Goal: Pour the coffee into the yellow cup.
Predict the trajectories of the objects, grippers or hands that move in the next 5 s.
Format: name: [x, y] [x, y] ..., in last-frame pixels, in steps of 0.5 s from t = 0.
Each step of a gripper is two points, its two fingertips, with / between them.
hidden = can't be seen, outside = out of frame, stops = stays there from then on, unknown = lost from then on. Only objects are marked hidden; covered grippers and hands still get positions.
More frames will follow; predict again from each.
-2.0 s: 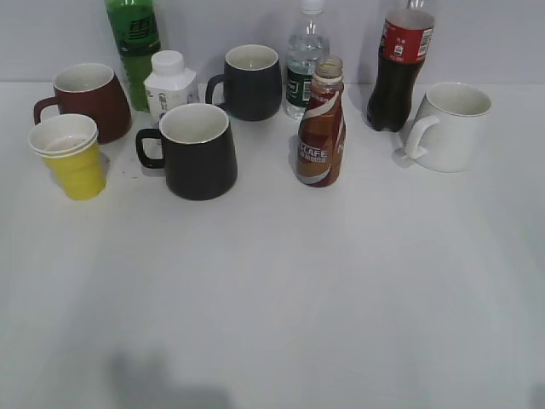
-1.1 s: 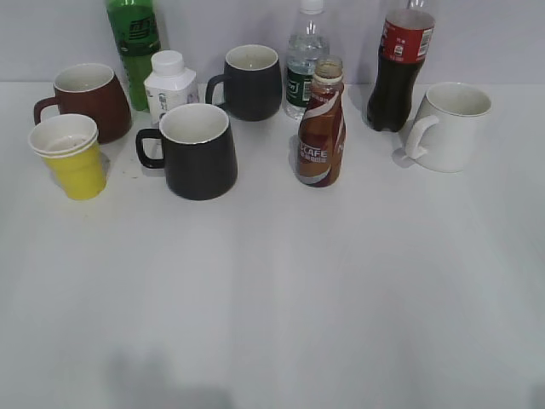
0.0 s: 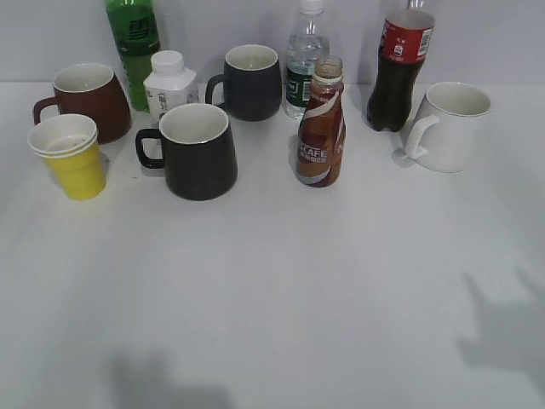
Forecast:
yellow paper cup: [68, 157] [68, 157] [68, 157] [68, 157] [68, 157] [69, 152] [78, 154] [93, 178] [109, 202] [166, 217] [222, 204]
brown Nescafe coffee bottle: [321, 122] [321, 122] [321, 122] [321, 122] [321, 122] [321, 122] [321, 122] [322, 121] [323, 121] [318, 119] [312, 104]
robot's left gripper: outside outside outside/[7, 177] [8, 180]/[58, 177] [23, 174]/[77, 177] [48, 154]/[100, 159] [70, 136]/[110, 140] [62, 148]/[96, 152] [120, 181]/[147, 198] [178, 190]/[198, 212] [244, 191]/[263, 214]
robot's right gripper: outside outside [445, 126]/[489, 119] [430, 133]/[472, 128] [384, 116]/[428, 107] [367, 127]/[409, 116] [363, 133]/[405, 119] [319, 143]/[358, 125] [292, 146]/[324, 131] [289, 148]/[316, 133] [290, 123]/[310, 88]

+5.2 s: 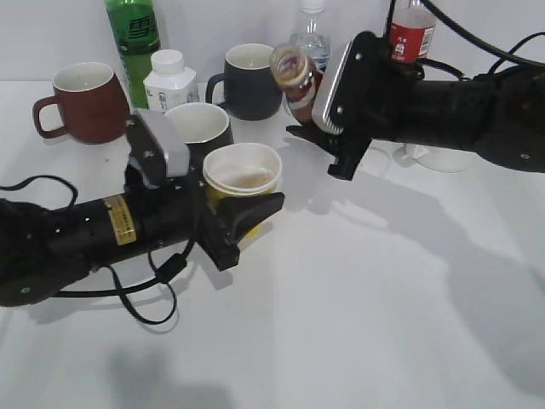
yellow paper cup: [243, 194] [270, 191] [274, 199] [277, 203] [274, 212] stops
brown Nescafe coffee bottle: [309, 95] [312, 106] [316, 107] [316, 109] [317, 111] [316, 113] [315, 113] [314, 113] [313, 111] stops
robot's left gripper: [256, 175]/[276, 198] [285, 172]/[304, 199] [288, 181]/[307, 209] [292, 185]/[309, 215] [290, 193]/[307, 223] [290, 192]/[307, 221] stops
robot's right gripper: [295, 125]/[309, 84] [304, 130]/[307, 86] [309, 126]/[308, 82] [310, 125]/[306, 83] [312, 125]/[305, 83] [313, 124]/[305, 84] [313, 123]/[304, 83] [310, 119]/[300, 79] [309, 117]/[299, 78] stops

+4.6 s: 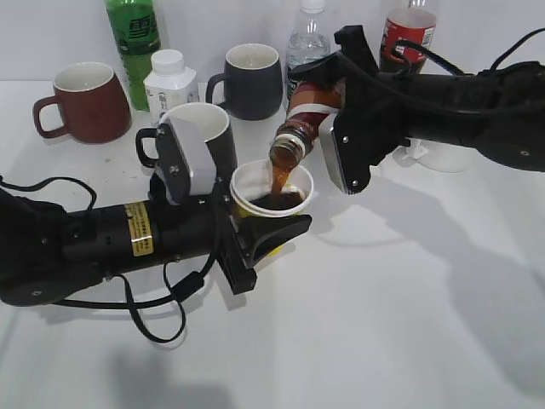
yellow paper cup: [272, 210] [272, 210] [252, 200] [185, 168] [87, 127] [64, 132] [83, 151] [86, 157] stops
brown Nescafe coffee bottle: [312, 109] [312, 107] [309, 87] [316, 63] [327, 57] [328, 57] [328, 58] [328, 59] [323, 82] [317, 103] [311, 120]
robot's left gripper: [287, 191]/[305, 220] [287, 191]/[305, 220] [286, 188]/[304, 216] [206, 148]/[228, 172] [102, 106]/[131, 121] [74, 123]/[105, 132] [95, 146]/[123, 154] [90, 153]/[129, 164] [63, 185]/[107, 195] [38, 195]/[84, 204] [42, 180]/[84, 188]
robot's right gripper: [309, 115]/[298, 75] [307, 115]/[300, 73] [301, 116]/[307, 71] [293, 105]/[318, 74] [297, 91]/[326, 67] [297, 91]/[327, 67] [298, 93]/[327, 69] [298, 93]/[328, 69] [291, 119]/[319, 101] [282, 148]/[309, 131] [287, 168]/[319, 149]

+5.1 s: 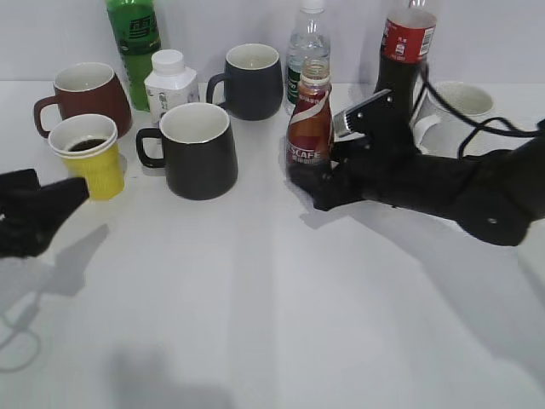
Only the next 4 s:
robot's left gripper: [36, 179]/[79, 185] outside outside stops
robot's right gripper: [295, 174]/[327, 154] [345, 162]/[385, 146] [471, 89]/[528, 76] outside outside stops

